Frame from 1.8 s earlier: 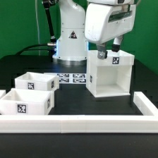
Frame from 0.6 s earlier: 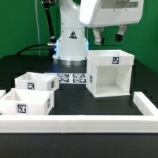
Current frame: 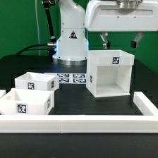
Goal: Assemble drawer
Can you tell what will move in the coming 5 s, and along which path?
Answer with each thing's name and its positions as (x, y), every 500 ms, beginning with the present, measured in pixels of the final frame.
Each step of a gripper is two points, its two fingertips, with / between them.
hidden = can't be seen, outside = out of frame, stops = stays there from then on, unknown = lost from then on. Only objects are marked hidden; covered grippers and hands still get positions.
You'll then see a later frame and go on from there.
white drawer housing: (110, 73) (110, 73) (110, 73) (110, 73) (108, 73) (106, 73) (105, 77) (103, 83) (101, 87) (100, 87) (101, 86)
gripper: (109, 47)/(131, 47) (113, 48)/(134, 47) (112, 52)/(132, 51) (113, 56)/(132, 55) (120, 56)/(125, 56) (122, 56)/(123, 56) (121, 58)/(122, 58) (121, 63)/(123, 63) (120, 66)/(122, 66) (122, 67)/(123, 67) (124, 68)/(125, 68)

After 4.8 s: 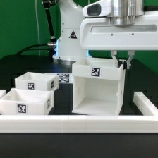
white drawer housing: (99, 87) (105, 85) (111, 84) (118, 85) (124, 89) (128, 93) stops
gripper: (122, 68)/(124, 68) (125, 68)/(127, 68) (125, 68)/(126, 69) (126, 69)/(127, 69) (131, 74)/(132, 74) (137, 78)/(138, 79) (137, 79)/(138, 79) (128, 66)/(143, 71) (108, 52)/(132, 53) (102, 57)/(129, 57) (90, 60)/(118, 58)

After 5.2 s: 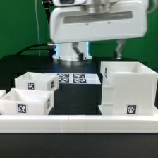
white drawer tray with knob: (26, 103) (26, 103) (26, 103) (26, 103) (26, 103) (26, 103) (26, 104) (26, 104) (28, 97) (32, 96) (41, 98)
gripper: (88, 60)/(116, 58) (48, 71)/(76, 70) (40, 84)/(68, 83) (36, 91)/(63, 90) (35, 102)/(61, 101) (33, 107)/(59, 107) (42, 107)/(53, 107) (48, 106)/(50, 106) (49, 95)/(50, 95) (48, 94)/(50, 94) (54, 95)/(55, 95)

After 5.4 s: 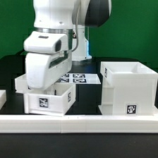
white drawer tray with knob: (49, 99) (59, 100) (69, 101) (77, 102) (80, 103) (86, 104) (86, 105) (88, 106) (91, 107) (91, 108) (93, 108)
gripper: (52, 96)/(53, 95) (52, 95)/(52, 95) (55, 97)/(55, 96) (66, 98)/(66, 97) (70, 98)/(70, 98) (75, 100)/(75, 99) (76, 102)/(76, 101) (77, 103)/(77, 103) (80, 105)/(80, 104) (80, 105)/(80, 104) (82, 105)/(82, 104)

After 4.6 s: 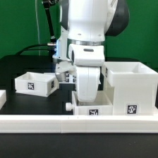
gripper: (81, 105)/(81, 104) (82, 105)/(82, 104) (86, 105)/(85, 104) (83, 105)/(83, 104) (84, 105)/(83, 104) (82, 105)/(82, 103) (87, 100)/(84, 91) (67, 85)/(65, 77) (56, 91)/(54, 82) (46, 98)/(46, 87) (57, 106)/(56, 94)

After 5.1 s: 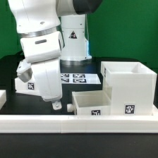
white drawer tray with knob: (93, 108) (93, 108) (93, 108) (93, 108) (101, 108) (113, 107) (118, 107) (123, 107) stops
gripper: (57, 106)/(55, 94) (57, 109)/(55, 96) (64, 115)/(61, 101) (66, 116)/(63, 102) (75, 115)/(72, 101) (89, 114)/(85, 100) (95, 115)/(92, 100) (99, 114)/(95, 99) (75, 110)/(74, 96) (60, 88)/(63, 78) (57, 85)/(62, 75)

